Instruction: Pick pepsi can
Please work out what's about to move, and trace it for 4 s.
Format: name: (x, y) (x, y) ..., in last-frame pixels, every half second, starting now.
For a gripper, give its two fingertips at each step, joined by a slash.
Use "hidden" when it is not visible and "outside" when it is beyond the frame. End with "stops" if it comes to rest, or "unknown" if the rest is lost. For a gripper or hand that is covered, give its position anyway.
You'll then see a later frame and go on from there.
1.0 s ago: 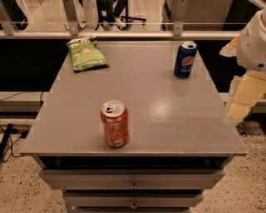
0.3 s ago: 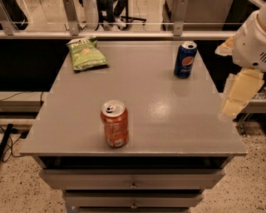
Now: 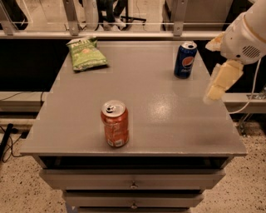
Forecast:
blue Pepsi can: (185, 59) (185, 59) (185, 59) (184, 59) (183, 59) (182, 59) (180, 56) (181, 50) (174, 49)
robot gripper with yellow fingers: (207, 101)/(207, 47) (194, 87)/(200, 45) (184, 77)/(194, 44) (175, 76)/(187, 46) (173, 73)/(183, 50) (175, 65)/(179, 53) (173, 57)/(177, 50) (174, 53)/(177, 45) (166, 51)/(170, 43)

